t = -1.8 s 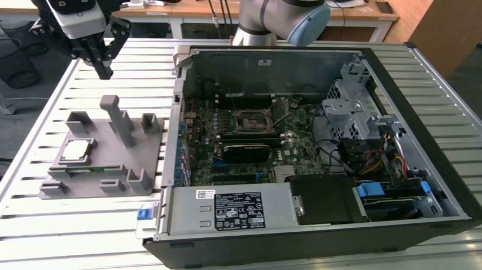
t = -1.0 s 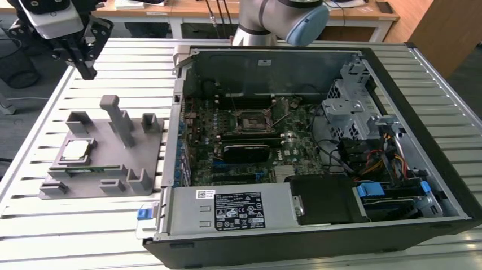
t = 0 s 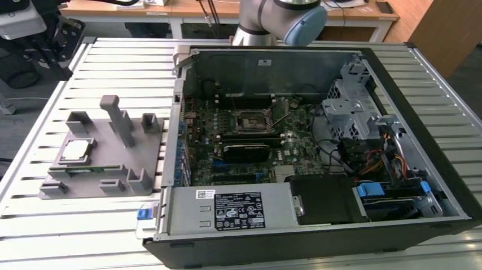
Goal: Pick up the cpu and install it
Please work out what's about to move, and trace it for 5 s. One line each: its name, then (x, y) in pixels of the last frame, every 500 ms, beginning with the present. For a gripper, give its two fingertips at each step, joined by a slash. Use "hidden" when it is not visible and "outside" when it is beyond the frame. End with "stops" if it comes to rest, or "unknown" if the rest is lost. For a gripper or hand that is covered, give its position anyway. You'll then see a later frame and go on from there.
gripper: (66, 78)/(66, 78) (58, 78)/(57, 78) (48, 79)/(48, 79) (39, 79)/(38, 79) (33, 80)/(33, 80) (30, 80)/(30, 80) (30, 81)/(29, 81) (30, 82)/(30, 82) (31, 83)/(31, 83) stops

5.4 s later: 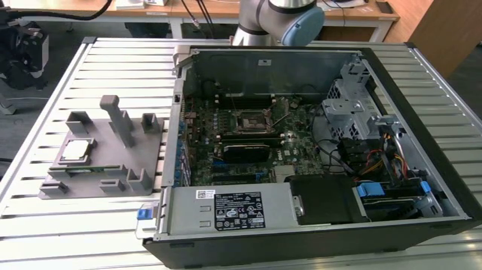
gripper: (40, 87)/(27, 87) (47, 91)/(21, 92) (52, 95)/(18, 96) (54, 98)/(16, 98) (56, 100)/(18, 101) (57, 103)/(20, 103) (59, 105)/(22, 105) (60, 107)/(24, 107) (62, 108)/(25, 109) (63, 110)/(27, 111) (64, 112)/(28, 113)

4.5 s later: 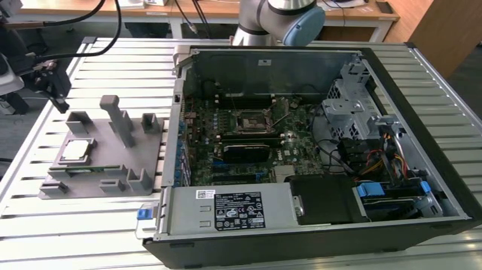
gripper: (63, 110)/(27, 111) (64, 112)/(28, 113) (65, 113)/(29, 114) (66, 114)/(30, 115) (66, 115)/(31, 116) (67, 116)/(32, 117) (67, 117)/(32, 118) (69, 119)/(34, 120) (70, 121)/(36, 122) (71, 124)/(37, 125) (72, 126)/(38, 127)

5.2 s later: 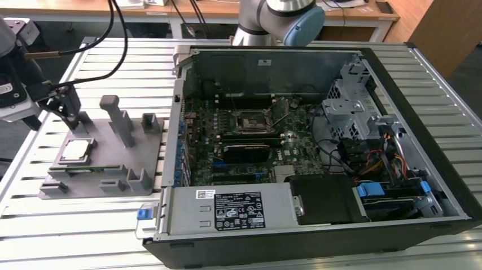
gripper: (72, 127)/(39, 128) (74, 129)/(41, 129) (75, 131)/(42, 131) (77, 133)/(44, 133) (78, 135)/(46, 136) (79, 137)/(47, 137) (79, 138)/(48, 139) (80, 139)/(48, 139) stops

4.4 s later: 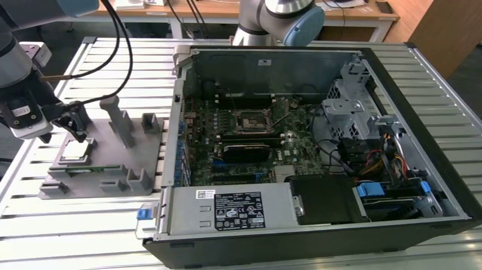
gripper: (80, 140)/(49, 141) (81, 141)/(50, 142) (81, 143)/(51, 143) (83, 144)/(52, 145) (84, 146)/(54, 146) (85, 147)/(55, 147) (86, 147)/(56, 147) (87, 148)/(57, 148) stops

